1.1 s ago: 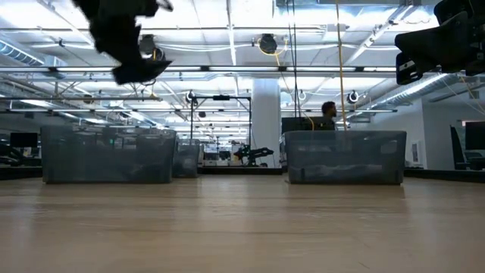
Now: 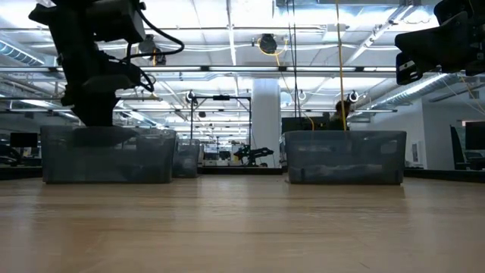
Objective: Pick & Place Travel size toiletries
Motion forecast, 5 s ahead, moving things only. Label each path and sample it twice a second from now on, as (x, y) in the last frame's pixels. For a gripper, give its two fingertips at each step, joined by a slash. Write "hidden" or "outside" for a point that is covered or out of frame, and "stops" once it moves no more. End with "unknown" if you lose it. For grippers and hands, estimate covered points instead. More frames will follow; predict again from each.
small dark toiletry item: (103, 136) (108, 165) (114, 171) stops
robot's left gripper: (109, 144)/(111, 144) (125, 121)/(134, 115) (109, 4)/outside outside (106, 21)/(88, 4) (117, 56)/(102, 44) (117, 65)/(101, 54) stops

